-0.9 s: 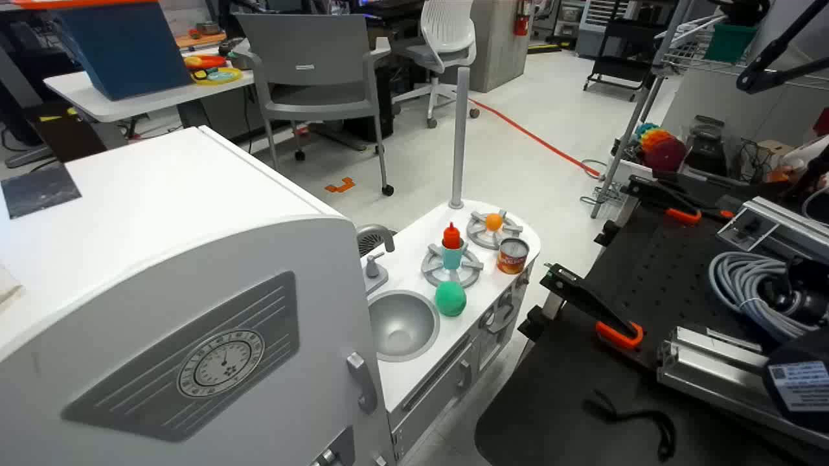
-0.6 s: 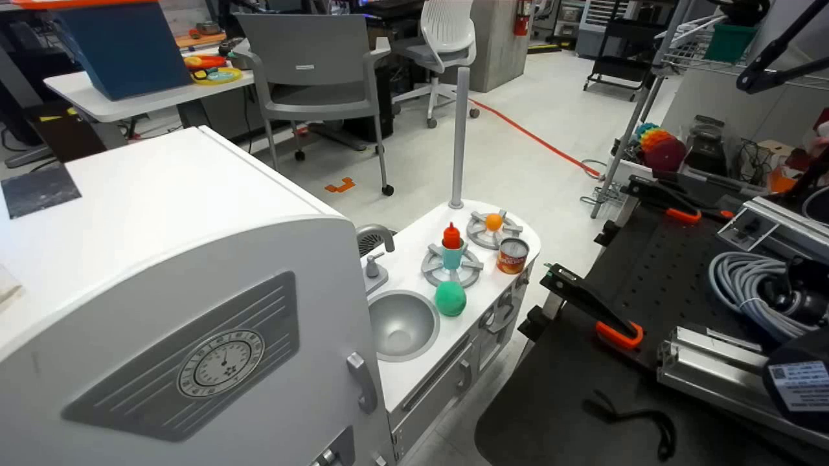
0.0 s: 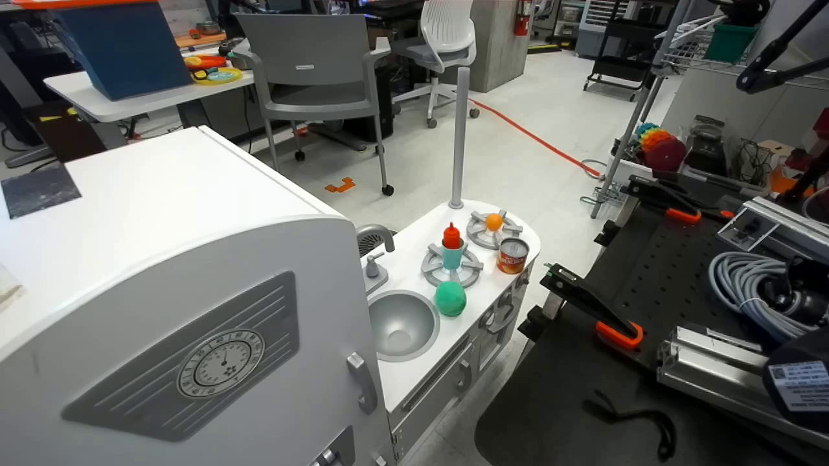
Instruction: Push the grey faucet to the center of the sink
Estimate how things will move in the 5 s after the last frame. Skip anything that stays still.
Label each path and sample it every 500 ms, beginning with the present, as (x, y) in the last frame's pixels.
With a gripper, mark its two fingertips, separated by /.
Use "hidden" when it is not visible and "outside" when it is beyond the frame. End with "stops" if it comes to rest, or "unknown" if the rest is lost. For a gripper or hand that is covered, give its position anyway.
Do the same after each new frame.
gripper: outside outside (613, 72)/(549, 88) (535, 149)/(486, 169) (470, 192)/(434, 214) (426, 229)/(401, 260) (404, 241)/(386, 277) (391, 235)/(377, 272) (389, 236)/(375, 274) (376, 281)/(364, 324) (394, 289)/(378, 330)

